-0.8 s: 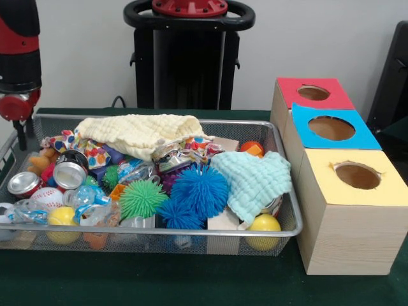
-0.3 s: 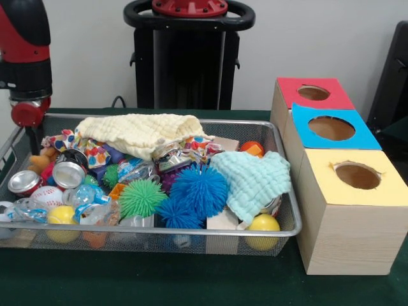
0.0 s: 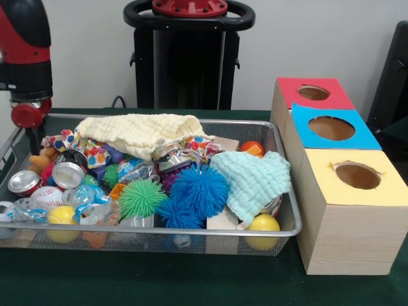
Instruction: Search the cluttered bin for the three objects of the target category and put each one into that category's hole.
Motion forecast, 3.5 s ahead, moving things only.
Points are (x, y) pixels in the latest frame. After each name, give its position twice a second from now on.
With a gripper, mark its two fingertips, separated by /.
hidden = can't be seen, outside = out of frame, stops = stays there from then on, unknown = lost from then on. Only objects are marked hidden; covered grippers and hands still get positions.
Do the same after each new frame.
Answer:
polka dot cloth: (80, 147) (80, 147) (81, 147) (84, 147) (94, 149) (102, 149) (106, 146) (111, 145)
brown plush toy: (45, 163) (45, 163) (46, 164) (50, 166) (55, 169) (60, 173) (62, 175) hidden
purple toy: (107, 161) (107, 161) (107, 161) (108, 161) (108, 164) (109, 169) (114, 173) (117, 175)
robot gripper: (36, 157)/(42, 146) (34, 157)/(41, 146) (38, 157)/(44, 147) (46, 158)/(51, 148) (55, 160)/(60, 150) (64, 165)/(69, 155) (77, 171)/(82, 160) (87, 174)/(92, 163)

